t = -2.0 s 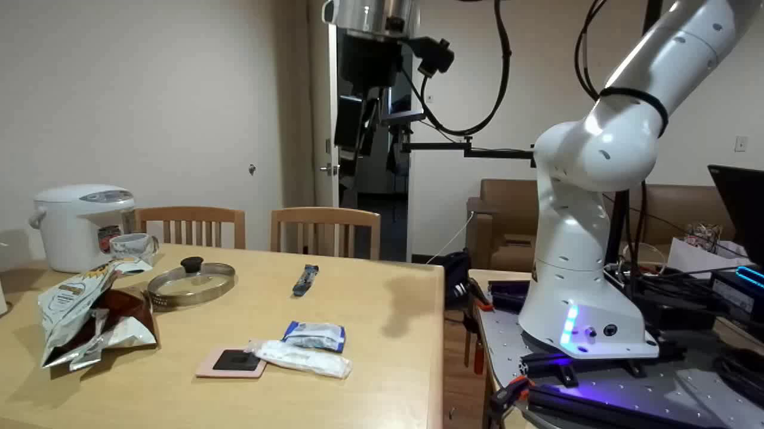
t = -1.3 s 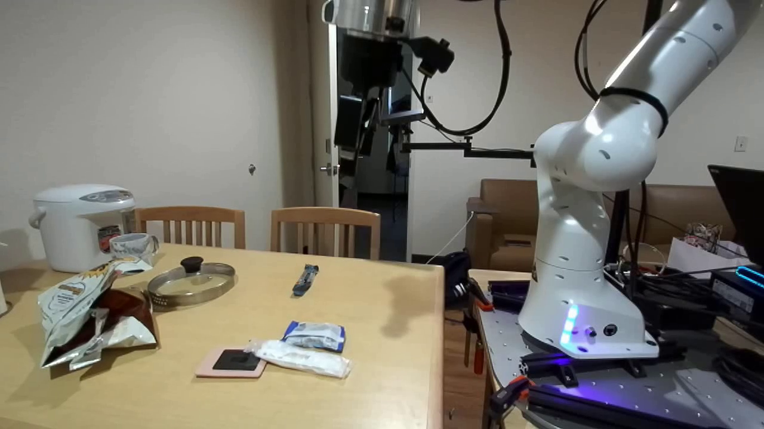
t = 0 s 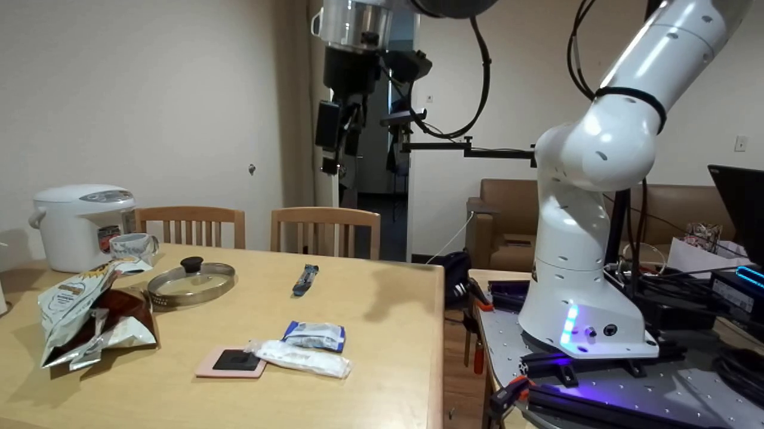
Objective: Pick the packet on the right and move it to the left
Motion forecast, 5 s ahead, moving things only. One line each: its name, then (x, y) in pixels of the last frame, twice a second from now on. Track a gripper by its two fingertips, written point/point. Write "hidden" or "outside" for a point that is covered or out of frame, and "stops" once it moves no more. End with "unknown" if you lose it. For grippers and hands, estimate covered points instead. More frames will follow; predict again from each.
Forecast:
gripper: (350, 155)/(330, 172) (337, 150)/(313, 161) (332, 162)/(309, 170) (340, 197)/(318, 206) (345, 210)/(323, 220) (352, 221)/(330, 231) (352, 217)/(326, 227) (352, 212)/(318, 220) (347, 217)/(312, 223) (346, 240)/(312, 246) (338, 247)/(303, 252)

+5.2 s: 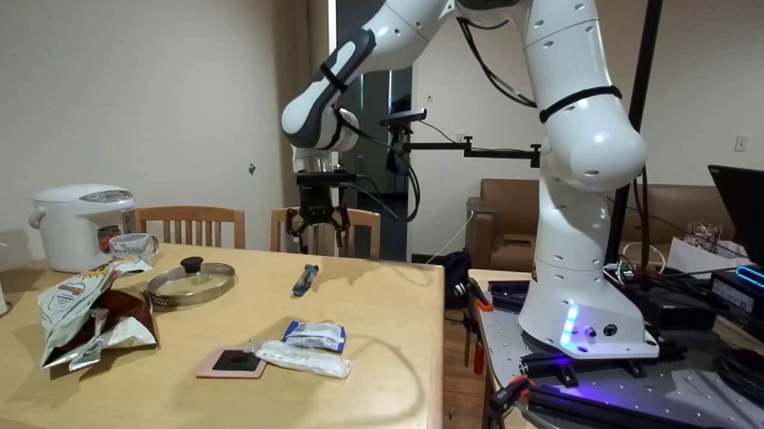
gripper: (339, 248)/(304, 253) (335, 246)/(300, 251) (310, 234)/(274, 236) (301, 265)/(268, 268) (319, 282)/(290, 287) (323, 276)/(300, 279) (308, 277)/(297, 278) (310, 275)/(292, 277) (313, 274)/(290, 276) (320, 275)/(293, 278) (319, 279)/(294, 282)

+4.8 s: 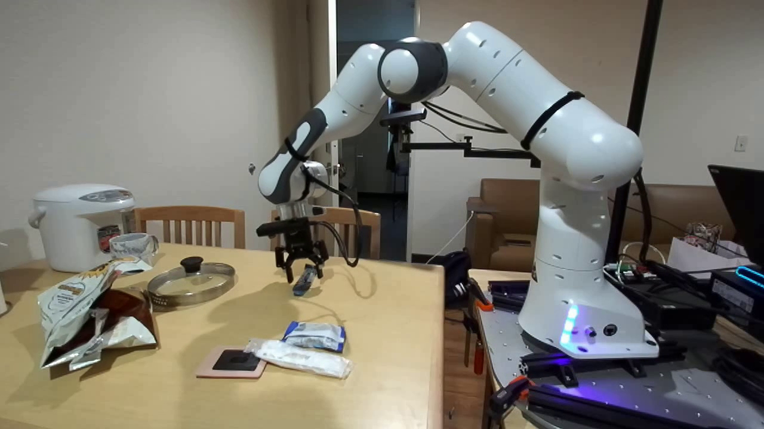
dark blue snack bar packet: (306, 280) (306, 280) (303, 278) (304, 277) (304, 276) (305, 263) (306, 250) (311, 253) (309, 264) (317, 280) (324, 294)
gripper: (320, 278)/(293, 281) (313, 281)/(295, 283) (307, 284)/(302, 284) (305, 283)/(305, 283) (307, 282)/(306, 282) (310, 269)/(310, 269) (307, 256)/(306, 256) (311, 262)/(310, 262) (313, 275)/(313, 276) (319, 291)/(318, 291) (330, 304)/(330, 304)

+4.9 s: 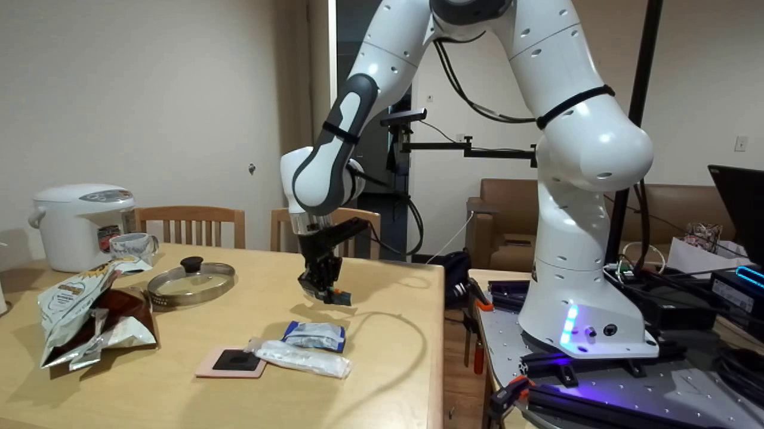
dark blue snack bar packet: (325, 292) (320, 308) (322, 315) (334, 304) (334, 297) (324, 298) (317, 305) (314, 307) stops
gripper: (330, 302)/(329, 303) (326, 318)/(326, 318) (330, 327)/(329, 327) (343, 313)/(342, 313) (342, 303)/(342, 303) (329, 306)/(329, 306) (320, 312)/(320, 313) (319, 315)/(319, 316) (325, 307)/(316, 318) (329, 301)/(312, 321) (319, 279)/(298, 297)

